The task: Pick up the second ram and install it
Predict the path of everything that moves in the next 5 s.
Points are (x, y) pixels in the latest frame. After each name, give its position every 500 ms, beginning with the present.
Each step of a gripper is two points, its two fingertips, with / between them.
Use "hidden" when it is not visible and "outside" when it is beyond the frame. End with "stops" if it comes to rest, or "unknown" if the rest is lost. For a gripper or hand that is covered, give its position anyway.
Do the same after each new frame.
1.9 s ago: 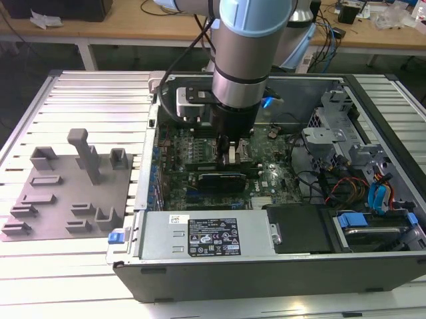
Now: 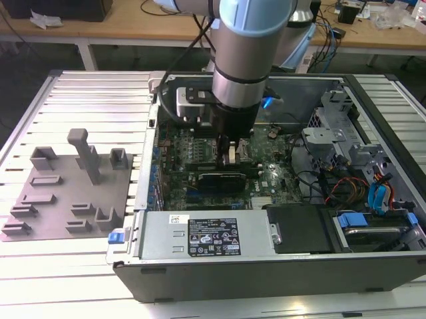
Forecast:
green RAM stick: (220, 167) (222, 165) (224, 162) (225, 162) stops
gripper: (220, 169)/(221, 169) (221, 165)/(221, 165) (224, 163)/(224, 164) (228, 163)/(228, 163) stops

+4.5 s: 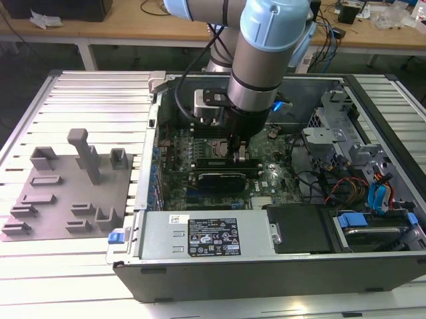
gripper: (229, 165)/(229, 166) (229, 165)/(229, 166) (229, 167)/(229, 167) (229, 167)/(229, 168) (230, 156)/(230, 158) (231, 153)/(231, 153) (233, 154)/(233, 154) (252, 159)/(252, 159) (251, 163)/(251, 163) (245, 160)/(245, 160) (229, 161)/(229, 161)

